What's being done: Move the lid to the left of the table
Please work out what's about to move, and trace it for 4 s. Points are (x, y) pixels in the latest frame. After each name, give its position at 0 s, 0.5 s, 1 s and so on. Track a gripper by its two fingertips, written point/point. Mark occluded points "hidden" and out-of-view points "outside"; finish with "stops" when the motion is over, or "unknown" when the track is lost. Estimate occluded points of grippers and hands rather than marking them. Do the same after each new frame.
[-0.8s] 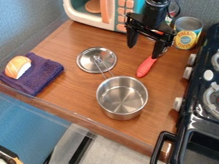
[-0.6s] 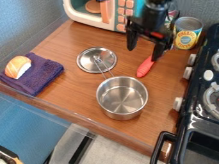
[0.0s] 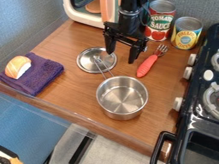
round steel lid: (97, 60) (97, 60) (97, 60) (95, 60) (86, 54) (76, 48) (67, 42) (66, 43) (65, 44)
black robot gripper: (109, 54)/(131, 63) (92, 56)/(110, 64) (94, 58)/(108, 63) (93, 58)/(99, 59) (83, 51)/(90, 53) (73, 45)/(80, 47) (63, 39)/(71, 40) (59, 40)/(71, 41) (55, 41)/(71, 42)

